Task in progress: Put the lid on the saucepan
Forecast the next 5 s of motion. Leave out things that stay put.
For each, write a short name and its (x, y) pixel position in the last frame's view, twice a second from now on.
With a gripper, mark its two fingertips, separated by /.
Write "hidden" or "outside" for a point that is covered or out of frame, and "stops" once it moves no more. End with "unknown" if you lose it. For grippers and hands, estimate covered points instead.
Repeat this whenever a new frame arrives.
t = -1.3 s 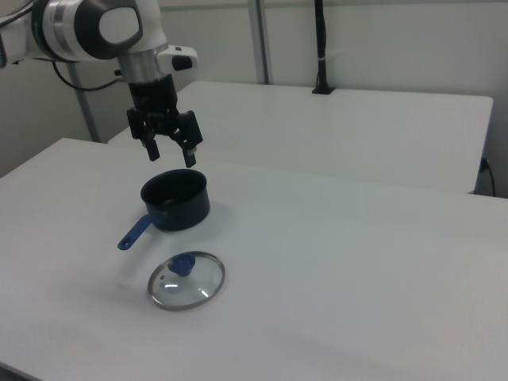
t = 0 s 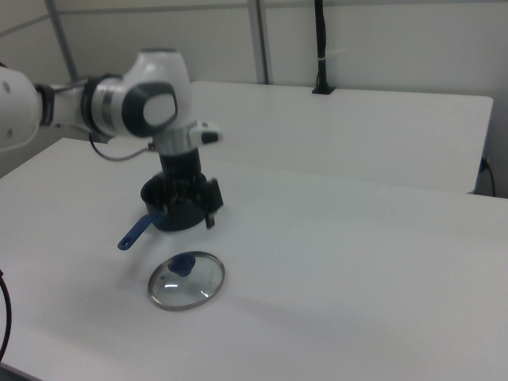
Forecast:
glass lid with blue knob: (186, 279) (185, 279) (185, 279) (186, 278) (185, 257) (183, 227) (181, 196) (178, 185) (175, 184) (171, 185) (168, 188)
gripper: (208, 225)/(175, 219) (205, 264)/(172, 257) (198, 267)/(166, 261) (192, 270)/(170, 266) (211, 226)/(190, 222) (201, 193)/(185, 188) (174, 181)/(165, 173) (177, 182)/(169, 172) (173, 178)/(166, 168) (172, 179)/(165, 169) (168, 183)/(159, 174)

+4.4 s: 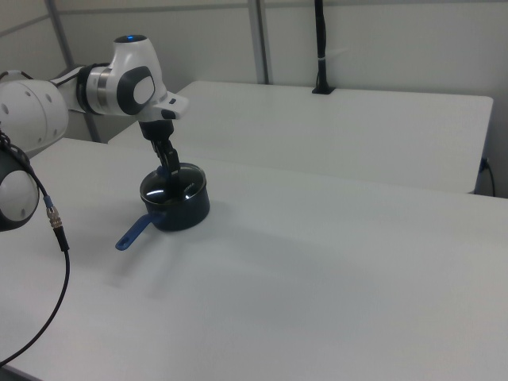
glass lid with blue knob: (172, 184) (169, 187) (169, 191) (172, 197) (175, 200) (176, 199) (176, 195) (176, 192) (178, 195) (177, 197) (176, 199)
dark saucepan with blue handle: (173, 202) (171, 205) (172, 209) (176, 214) (179, 217) stops
gripper: (174, 179)/(166, 169) (168, 183)/(159, 174) (174, 184)/(165, 176) (178, 187)/(167, 179) (180, 202)/(165, 192) (183, 197)/(173, 187) (183, 195)/(174, 186) (184, 190)/(176, 183) (186, 192)/(178, 185) (186, 195)/(173, 186) (185, 187)/(168, 176)

